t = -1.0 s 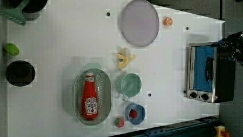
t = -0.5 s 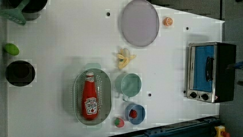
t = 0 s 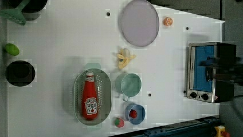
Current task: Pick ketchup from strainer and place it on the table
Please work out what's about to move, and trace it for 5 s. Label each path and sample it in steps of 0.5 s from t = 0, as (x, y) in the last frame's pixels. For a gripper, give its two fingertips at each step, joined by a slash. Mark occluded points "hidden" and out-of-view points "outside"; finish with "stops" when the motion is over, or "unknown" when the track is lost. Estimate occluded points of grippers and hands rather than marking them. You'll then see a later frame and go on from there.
red ketchup bottle: (90, 97) (90, 97) (90, 97) (90, 97) (90, 97) (90, 97) (92, 102) (98, 103) (126, 89) (155, 75) (184, 62)
black robot gripper: (200, 64)/(209, 76) (130, 89)/(134, 95) (99, 96)/(103, 101) (89, 97)/(97, 99) (87, 95)/(96, 96) (85, 93)/(95, 94) (89, 95)/(99, 96) (93, 96)/(105, 101) (123, 82)/(135, 88) (155, 66)/(166, 74) (186, 50)/(197, 61)

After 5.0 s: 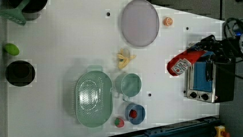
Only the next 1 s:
red ketchup bottle: (186, 61) (176, 66) (166, 71)
black robot gripper: (188, 49)/(200, 59) (178, 57)/(187, 66) (168, 64)/(175, 73)

